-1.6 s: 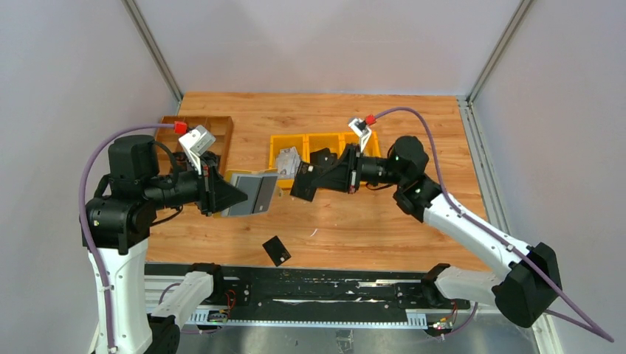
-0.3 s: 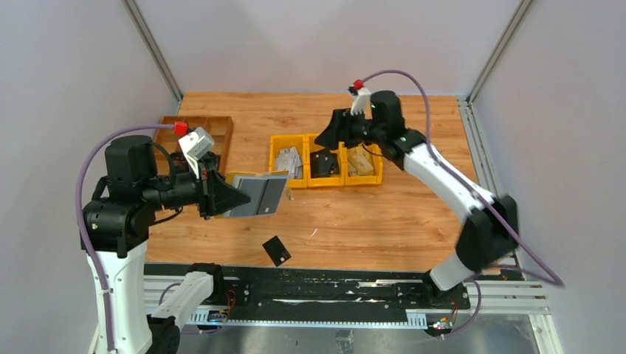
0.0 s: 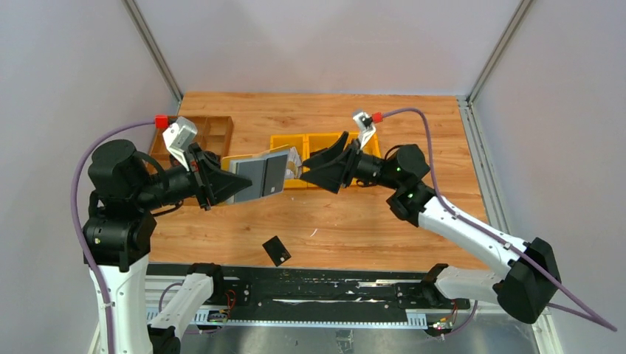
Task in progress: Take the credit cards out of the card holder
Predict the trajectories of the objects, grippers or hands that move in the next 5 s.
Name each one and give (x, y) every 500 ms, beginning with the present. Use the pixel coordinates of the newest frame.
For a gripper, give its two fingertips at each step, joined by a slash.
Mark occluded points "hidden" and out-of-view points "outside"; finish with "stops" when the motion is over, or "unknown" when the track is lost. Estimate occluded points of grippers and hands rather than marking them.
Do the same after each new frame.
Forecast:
yellow card holder with grey sleeves: (259, 176) (259, 172) (258, 172) (255, 201) (253, 227) (256, 225) (260, 222) (268, 229) (274, 237) (273, 234) (273, 232)
black credit card: hidden hidden hidden hidden (260, 216) (262, 213) (263, 212) (266, 222) (269, 230) (267, 227) (265, 224)
robot's left gripper: (251, 179)/(252, 181) (252, 167)/(253, 168) (248, 171)/(257, 185) (244, 185)/(258, 213) (264, 212)/(264, 213) (261, 201)/(261, 202) (259, 191)/(264, 205) (264, 210)/(264, 220) (265, 223)/(263, 238) (265, 225)/(264, 232) (264, 217)/(264, 217)
robot's right gripper: (301, 174)/(302, 163) (285, 190)/(279, 178) (277, 183)/(277, 182) (277, 213)/(277, 211) (271, 226)/(271, 224) (271, 205)/(270, 201) (269, 205)/(269, 205) (269, 217)/(269, 217) (269, 220)/(269, 220) (267, 225)/(267, 225) (271, 235)/(269, 226)

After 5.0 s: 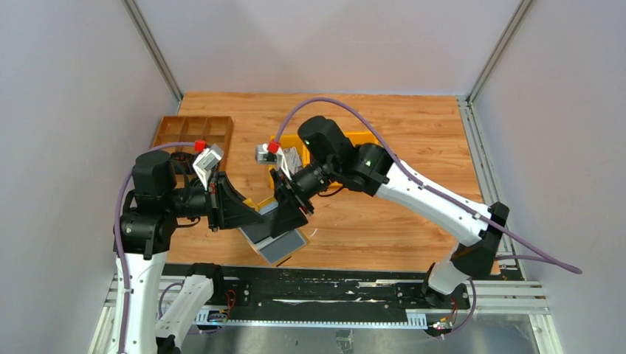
yellow card holder with grey sleeves: (273, 232) (272, 225) (270, 216) (262, 193) (253, 179) (254, 178) (259, 181) stops
black credit card: (265, 224) (263, 217) (261, 208) (255, 189) (252, 178) stops
robot's left gripper: (264, 217)/(264, 218) (264, 212)/(265, 221) (265, 220)/(265, 220) (260, 196)/(260, 197) (258, 184)/(259, 185) (259, 183)/(260, 183) (259, 187)/(259, 188) stops
robot's right gripper: (271, 235)/(269, 226) (273, 217)/(273, 217) (275, 223)/(275, 222) (294, 179)/(299, 170) (269, 185)/(270, 182) (265, 184)/(266, 183) (267, 180)/(267, 178) (264, 177)/(265, 176) (263, 175)/(264, 174) stops

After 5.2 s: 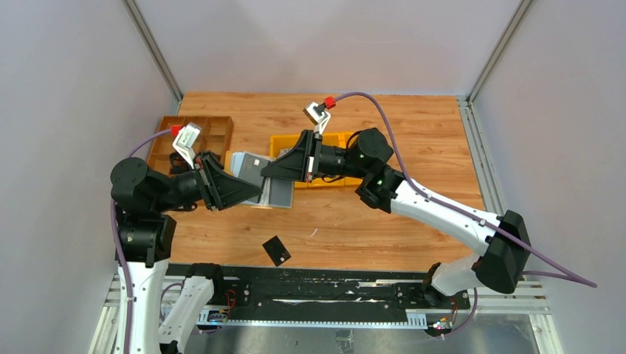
yellow card holder with grey sleeves: (260, 180) (258, 179) (254, 171) (249, 169) (249, 171) (254, 175) (254, 174) (259, 177) stops
black credit card: (252, 176) (253, 174) (254, 171) (253, 170) (253, 172) (254, 174) (255, 173) (258, 176) (259, 178) (262, 180) (279, 181)
robot's left gripper: (262, 187)/(262, 190) (260, 185)/(261, 189) (257, 179)/(258, 180) (258, 176)/(258, 176) (257, 179)/(258, 180) (258, 182)/(260, 186) (258, 180)/(258, 181) (258, 181)/(259, 183) (259, 177)/(259, 178) (259, 178)/(259, 180) (255, 174)/(256, 175)
robot's right gripper: (261, 172)/(261, 172) (264, 172)/(264, 172) (267, 178)/(266, 178) (262, 175)/(261, 175) (261, 174)/(261, 174) (261, 173)/(261, 173) (265, 176)/(264, 176) (268, 177)/(268, 177) (270, 180)/(270, 180) (274, 181)/(274, 181) (293, 179)/(293, 179)

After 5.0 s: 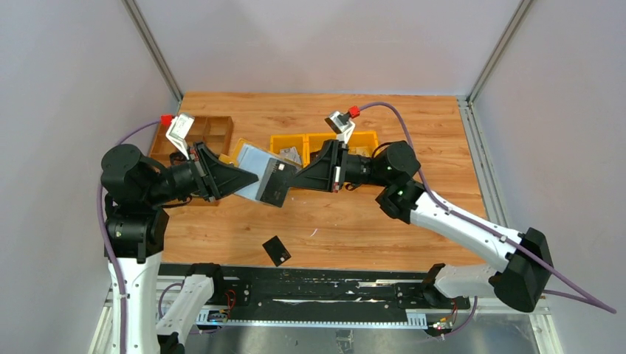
yellow card holder with grey sleeves: (261, 173) (258, 193) (279, 212) (305, 228) (307, 229) (304, 233) (303, 234) (303, 232) (304, 230) stops
black credit card: (276, 183) (325, 158) stops
robot's left gripper: (257, 175)/(257, 176) (254, 195)/(255, 196) (280, 212)/(280, 214) (311, 232)/(311, 234) (308, 206)/(309, 216) (306, 228)/(305, 247) (284, 188)/(293, 217) (241, 173)/(263, 186) (240, 172)/(263, 180) (225, 168)/(251, 173) (223, 168)/(250, 172)
robot's right gripper: (287, 181)/(287, 181) (331, 157)/(331, 157) (326, 152)/(326, 152) (326, 152)/(333, 152) (335, 149)/(352, 146) (347, 168)/(366, 166) (386, 176)/(412, 178) (431, 191)/(458, 201) (431, 181)/(457, 191) (427, 178)/(453, 186) (418, 180)/(445, 184)

